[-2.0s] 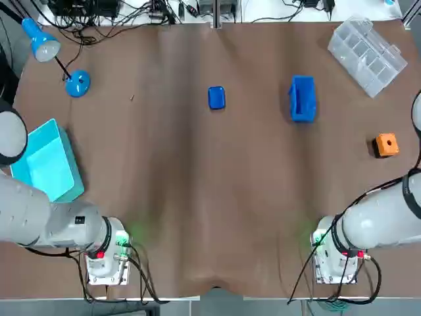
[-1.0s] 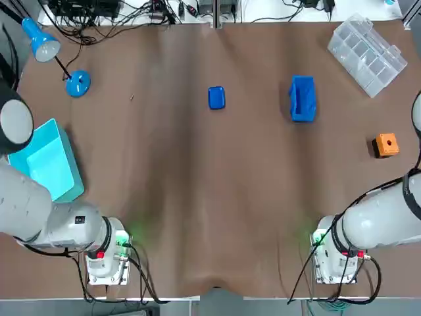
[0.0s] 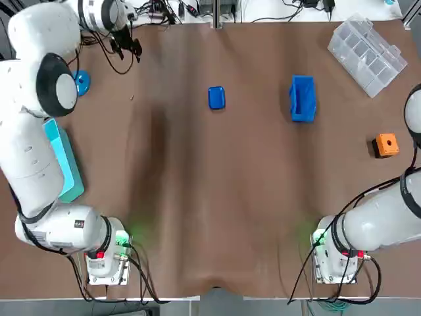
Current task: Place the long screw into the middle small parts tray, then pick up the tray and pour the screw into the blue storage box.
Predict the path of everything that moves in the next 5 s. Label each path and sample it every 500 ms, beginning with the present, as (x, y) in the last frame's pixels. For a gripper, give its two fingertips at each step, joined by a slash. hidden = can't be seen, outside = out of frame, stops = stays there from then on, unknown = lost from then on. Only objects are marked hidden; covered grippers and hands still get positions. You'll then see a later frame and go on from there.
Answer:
long screw: (132, 97) (132, 97) (132, 97) (132, 97) (132, 97) (132, 97) (132, 94) (147, 83) (175, 82) (201, 88) (210, 88)
left gripper: (122, 59)/(139, 62) (124, 80)/(139, 83) (125, 87)/(138, 90) (127, 92)/(137, 95) (128, 97)/(136, 99) (130, 97)/(134, 98) (131, 94)/(133, 94) (146, 82)/(148, 82) (174, 82)/(176, 82) (200, 88)/(202, 88) (209, 88)/(211, 87)

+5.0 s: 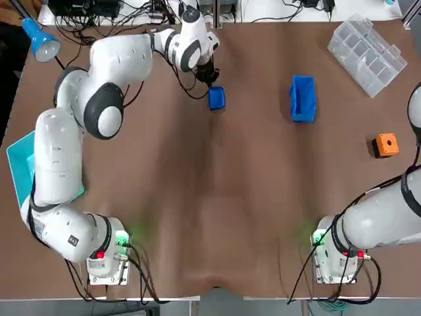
long screw: (210, 88) (217, 92) (221, 95) (222, 96) (222, 96) (222, 96) (222, 96) (222, 96) (222, 96) hidden hidden
left gripper: (209, 88)/(211, 87) (213, 90)/(217, 90) (206, 89)/(218, 87) (185, 73)/(205, 72) outside outside outside outside outside outside outside
right gripper: outside outside outside outside outside (264, 34)/(282, 31) (238, 63)/(254, 64) (222, 88)/(235, 90) (219, 97)/(230, 99) (219, 101)/(228, 103) (220, 101)/(227, 103)

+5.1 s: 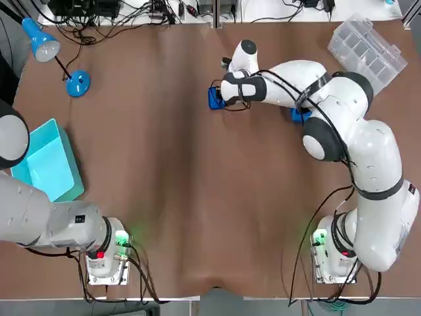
small blue parts tray: (216, 97) (216, 97) (214, 97) (213, 94) (214, 83) (226, 61) (261, 52) (291, 61) (311, 68) (317, 76) (320, 78)
right gripper: (220, 101)/(226, 103) (221, 101)/(224, 102) (219, 100)/(222, 100) (219, 96)/(221, 97) (220, 85)/(222, 86) (232, 62)/(234, 64) (268, 52)/(270, 54) (299, 61)/(301, 63) (320, 69)/(322, 70) (325, 75)/(327, 76) (328, 75)/(330, 76)

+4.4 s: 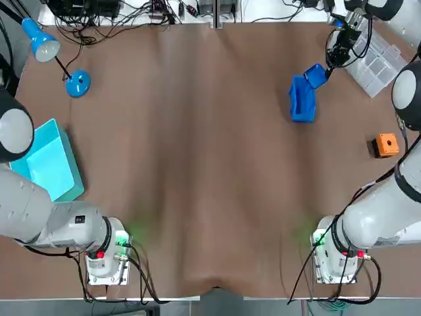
small blue parts tray: (316, 76) (320, 78) (323, 80) (321, 79) (319, 79) (317, 78) (318, 80) (316, 83) (305, 71) (295, 60) (277, 51)
right gripper: (325, 75)/(327, 76) (328, 75)/(330, 76) (330, 75)/(332, 76) (327, 74)/(329, 75) (324, 73)/(326, 74) (320, 72)/(322, 73) (321, 74)/(323, 75) (319, 77)/(321, 78) (310, 66)/(312, 67) (300, 54)/(302, 56) (284, 47)/(286, 49)

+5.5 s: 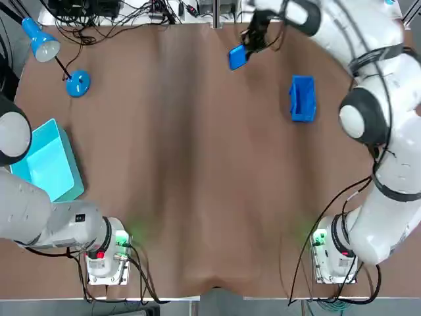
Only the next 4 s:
small blue parts tray: (238, 57) (209, 79) (202, 87) (200, 92) (199, 96) stops
right gripper: (245, 55)/(247, 57) (215, 79)/(218, 80) (208, 87)/(210, 89) (206, 92)/(208, 94) (205, 94)/(209, 95) (212, 81)/(223, 84) (236, 60)/(251, 63) (283, 27)/(299, 25) outside

